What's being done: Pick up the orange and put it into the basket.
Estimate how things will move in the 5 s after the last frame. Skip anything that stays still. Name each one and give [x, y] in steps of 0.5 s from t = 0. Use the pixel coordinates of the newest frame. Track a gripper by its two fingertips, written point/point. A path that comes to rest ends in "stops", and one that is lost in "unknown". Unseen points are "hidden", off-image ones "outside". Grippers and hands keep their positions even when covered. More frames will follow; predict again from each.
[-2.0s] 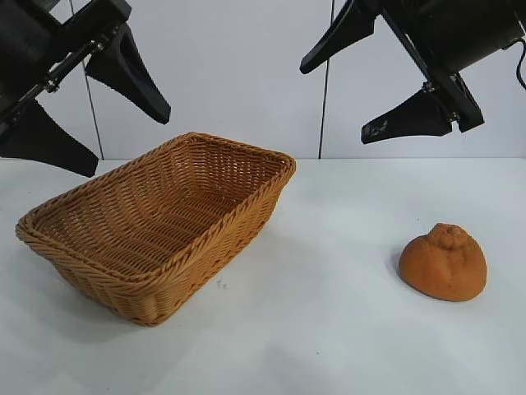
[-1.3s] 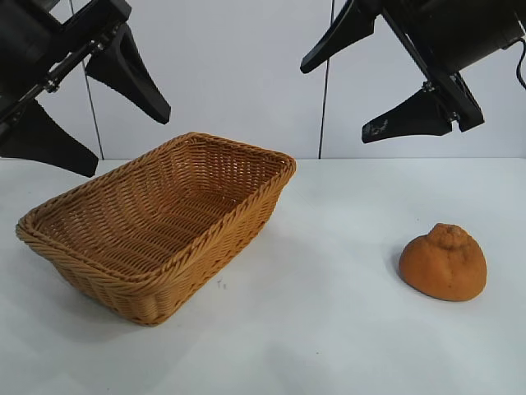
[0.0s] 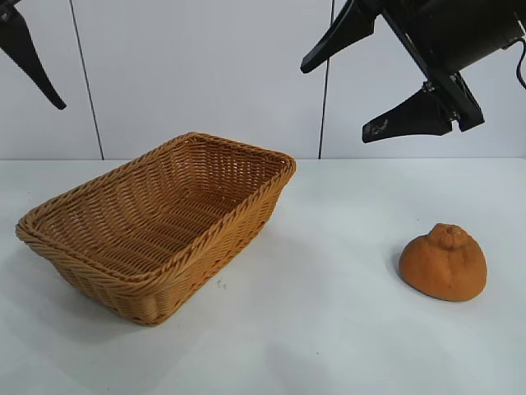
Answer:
woven wicker basket: [159, 225] [159, 225] [159, 225] [159, 225] [167, 219] [194, 199] [216, 206] [221, 240] [225, 246] stops
left gripper: [63, 108]/[0, 171] [89, 155]/[1, 230] [90, 206]/[9, 273] [107, 250]/[36, 310] [86, 250]/[70, 279] [90, 207]/[73, 221] [107, 203]/[78, 195] [117, 239]/[84, 229] [124, 226]/[66, 226] [62, 147]/[3, 148] outside

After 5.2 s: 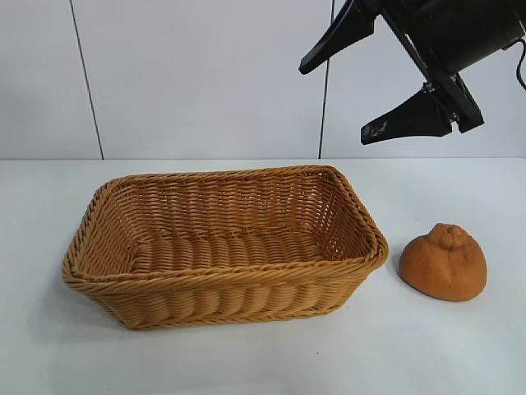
orange with knobby top: [443, 264] [443, 264] [443, 264] [443, 264] [443, 264] [444, 264] [448, 248] [457, 170] [395, 105] [245, 149] [220, 220]
right gripper: [301, 71]/[362, 138] [301, 71]/[362, 138] [337, 72]/[405, 128] [403, 74]/[482, 109] [446, 98]/[524, 116] [439, 193]/[501, 197] [438, 250]/[484, 241] [449, 173]/[491, 158] [386, 107]/[431, 94] [240, 155]/[280, 143] [194, 213]/[246, 210]

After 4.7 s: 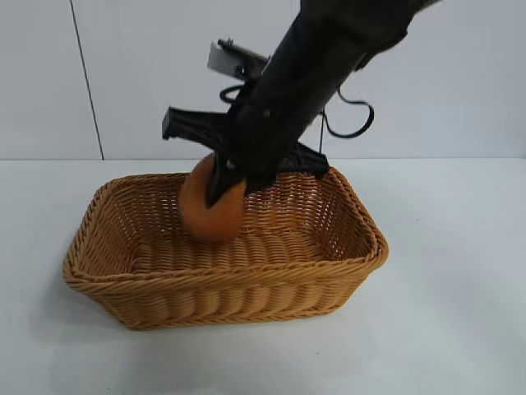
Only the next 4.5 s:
orange with knobby top: [213, 198] [225, 237] [231, 244] stops
right gripper: [209, 206]/[244, 193] [182, 219]/[248, 222] [213, 144]/[289, 141] [328, 96]/[402, 92] [395, 116]/[466, 113] [445, 148]/[513, 147] outside outside outside outside

